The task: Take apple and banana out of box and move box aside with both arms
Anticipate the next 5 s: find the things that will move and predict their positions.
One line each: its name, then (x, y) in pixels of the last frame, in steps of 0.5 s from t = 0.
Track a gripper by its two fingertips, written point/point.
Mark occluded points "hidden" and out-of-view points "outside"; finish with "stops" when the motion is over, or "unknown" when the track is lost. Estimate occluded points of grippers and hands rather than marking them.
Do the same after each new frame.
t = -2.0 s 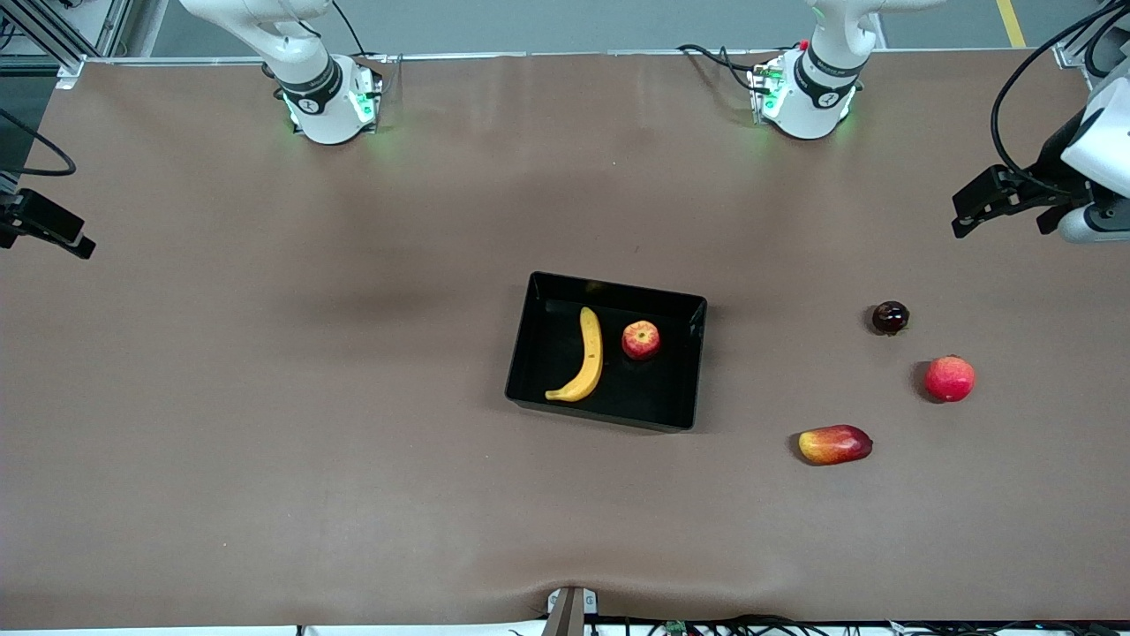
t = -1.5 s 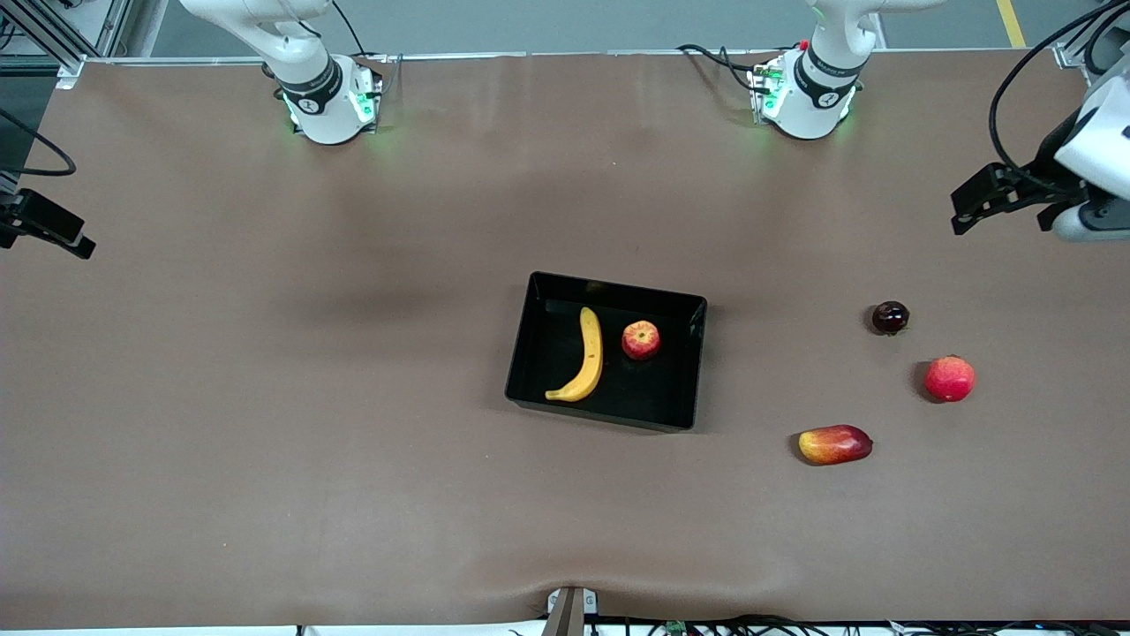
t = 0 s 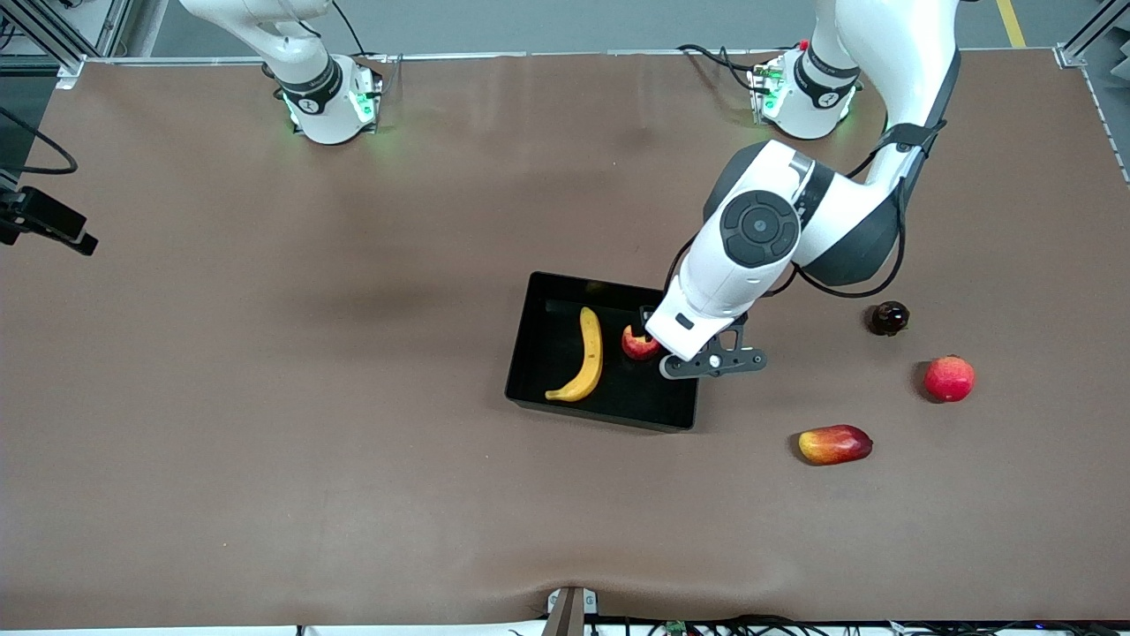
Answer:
robot's left gripper: (648, 336)/(705, 332) (634, 339)/(690, 335) (615, 347)/(670, 345) (612, 349)/(666, 347) (611, 350)/(665, 348) (596, 352)/(650, 352) (602, 338)/(652, 337) (612, 332)/(659, 329) (618, 334)/(660, 333) (619, 347)/(653, 345) (682, 362)/(723, 358)

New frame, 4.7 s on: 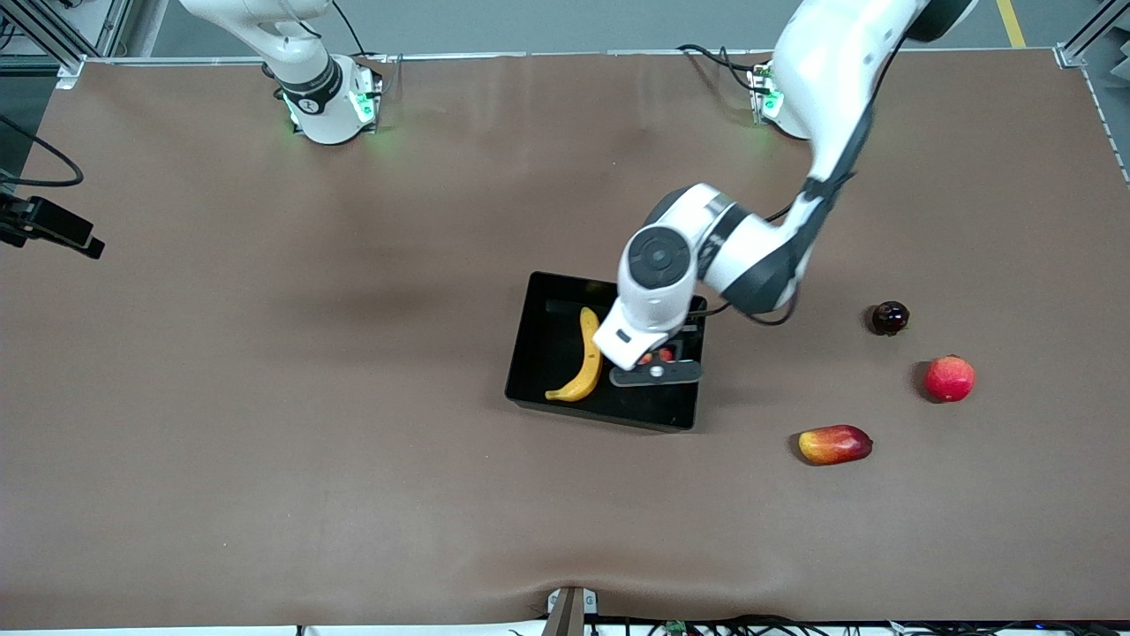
red-yellow apple: (657, 350) hidden hidden hidden hidden hidden (869, 385) hidden (869, 385) stops
robot's left gripper: (628, 351)/(666, 349) (736, 379)/(779, 375) (819, 398)/(861, 394) (857, 421)/(896, 416) (847, 400)/(884, 395) (845, 378)/(880, 373) (846, 393)/(896, 386) (785, 379)/(840, 373) (618, 327)/(669, 319) (566, 323)/(614, 322) (557, 348)/(603, 348)
robot's right gripper: (27, 240)/(97, 251) (25, 241)/(95, 251) (25, 241)/(95, 252) (25, 241)/(95, 252) (25, 241)/(95, 252) (25, 241)/(95, 252) (25, 241)/(95, 252) (24, 241)/(95, 252) (24, 241)/(95, 252) (38, 250)/(108, 260) (103, 301)/(166, 310)

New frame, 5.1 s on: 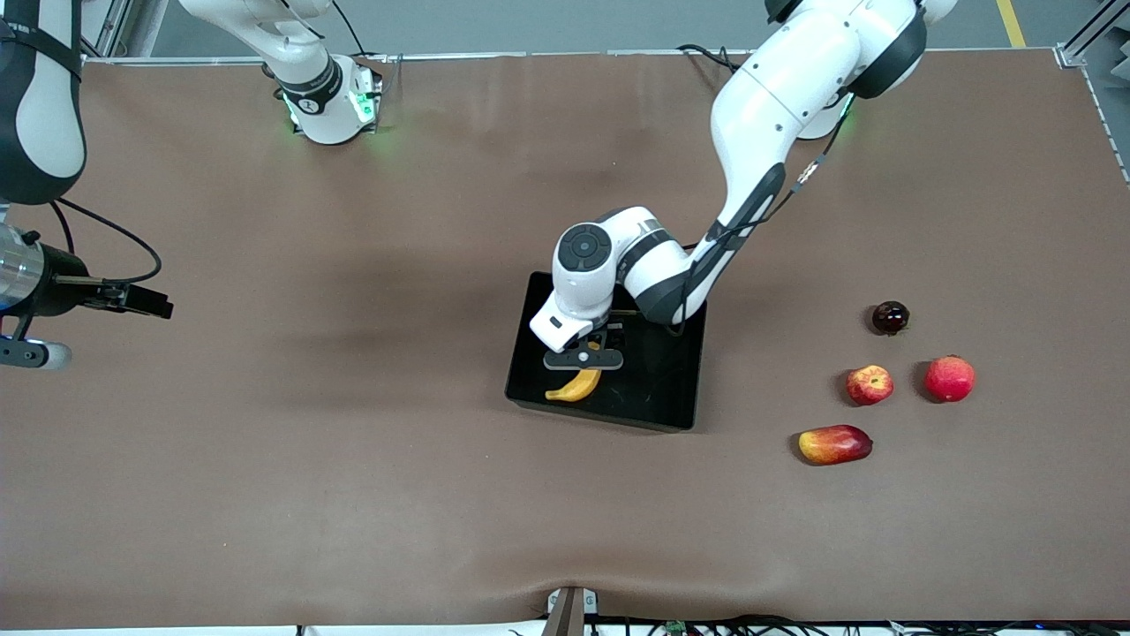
yellow banana: (583, 359) (576, 360) (579, 366) (649, 384) (743, 409) (842, 434) (912, 451) stops
black box: (607, 350) (607, 350) (606, 352) (606, 352) (606, 352) (606, 352) (599, 353) (574, 359) (549, 365) (448, 361) (332, 344)
robot's left gripper: (557, 349)/(603, 348) (560, 351)/(593, 354) (583, 362)/(601, 363) (643, 375)/(664, 374) (786, 414)/(808, 414) (909, 441)/(931, 444) (915, 445)/(935, 448) (899, 451)/(947, 458) (935, 408)/(1002, 407) (946, 329)/(1022, 325) (950, 283)/(1026, 278)
robot's right gripper: (103, 302)/(166, 311) (108, 317)/(168, 327) (154, 321)/(211, 329) (255, 314)/(309, 322) (385, 322)/(438, 332) (478, 334)/(525, 347) (512, 338)/(531, 344) (516, 347)/(518, 348) (465, 341)/(468, 342) (349, 336)/(352, 337) (225, 333)/(228, 334)

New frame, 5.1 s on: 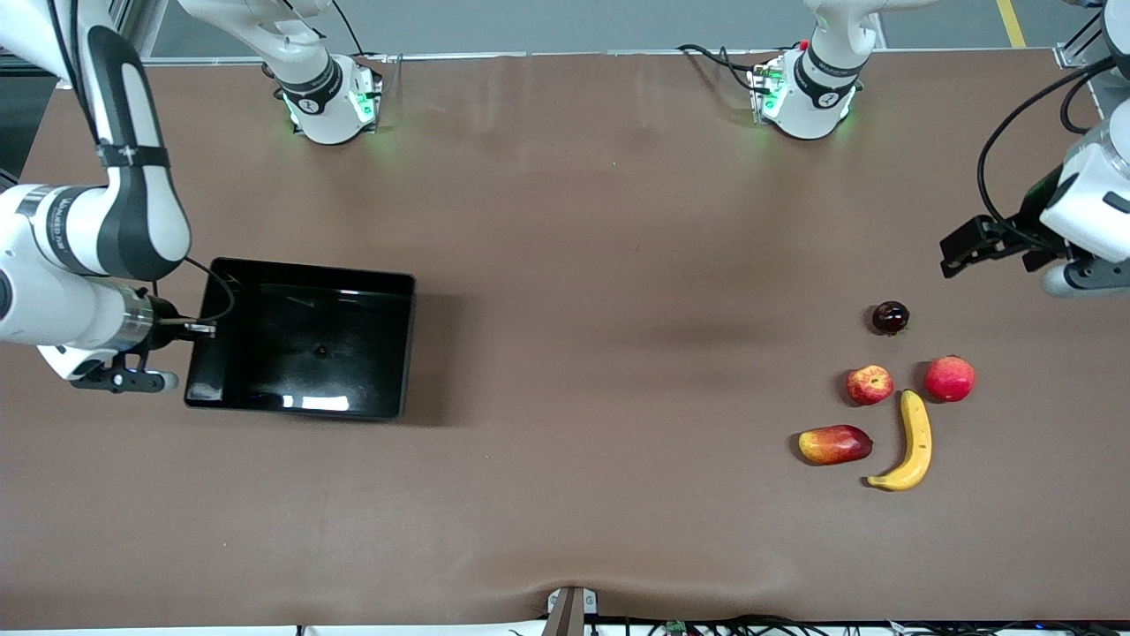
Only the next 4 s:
black box: (300, 339) (252, 337) stops
robot's left gripper: (946, 272)/(1022, 266) (933, 262)/(1006, 256) (929, 263)/(1002, 258) (921, 262)/(994, 258) (924, 260)/(998, 255) (925, 260)/(998, 255) stops
robot's right gripper: (209, 334)/(212, 334) (166, 328)/(169, 328) (175, 327)/(177, 327) (171, 320)/(190, 320) (66, 312)/(110, 308) (18, 309)/(78, 301) (81, 268)/(156, 264) (34, 262)/(112, 257) (40, 234)/(113, 231)

